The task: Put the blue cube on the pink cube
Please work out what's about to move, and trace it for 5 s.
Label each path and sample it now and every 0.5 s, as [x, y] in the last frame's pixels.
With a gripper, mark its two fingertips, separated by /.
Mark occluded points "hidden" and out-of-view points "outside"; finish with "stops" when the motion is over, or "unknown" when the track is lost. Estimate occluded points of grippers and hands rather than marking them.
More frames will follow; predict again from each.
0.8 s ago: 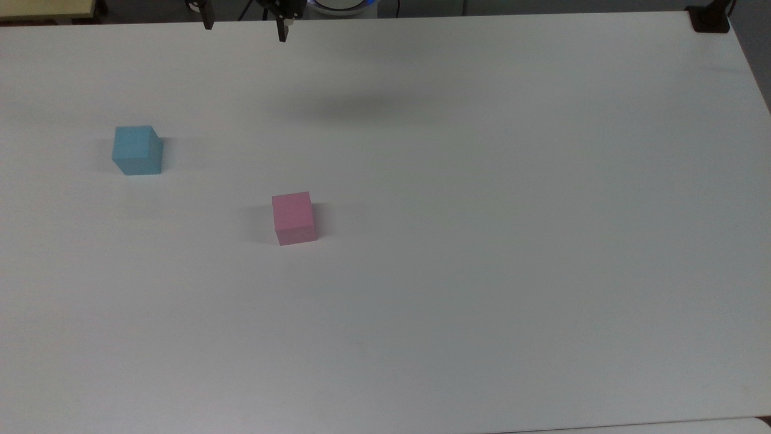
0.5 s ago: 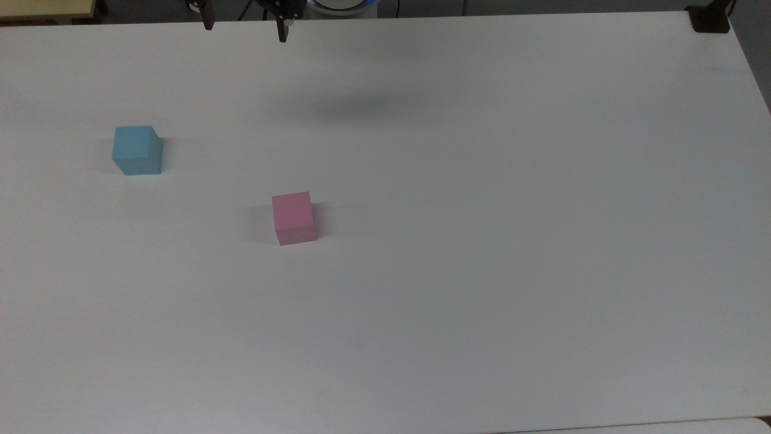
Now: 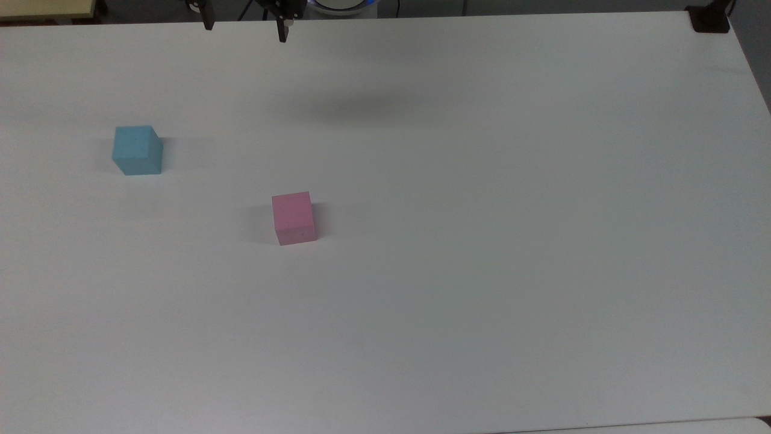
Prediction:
blue cube: [137, 149] [137, 149] [137, 149] [137, 149] [137, 149] [133, 151] [132, 153] [139, 154] [150, 155] [158, 157] [163, 155]
gripper: [214, 26]/[281, 37] [211, 26]/[278, 37] [160, 27]/[227, 33] [91, 52]/[154, 52] [93, 123]/[147, 128] [101, 142]/[151, 148] [113, 147]/[140, 150] [116, 148]/[137, 150] [107, 142]/[158, 150] [121, 146]/[170, 157] [147, 155]/[178, 162]

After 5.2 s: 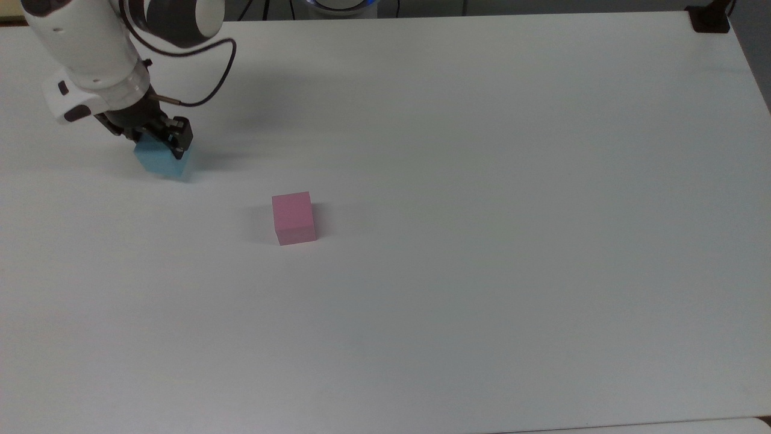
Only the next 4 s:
blue cube: [163, 154] [219, 153] [281, 190] [291, 199] stops
gripper: [149, 149]/[180, 156] [201, 149]/[238, 153] [263, 190]/[300, 189] [277, 203]/[313, 200] [262, 200]/[318, 200] [226, 170]/[288, 177] [209, 40]/[274, 58] outside outside

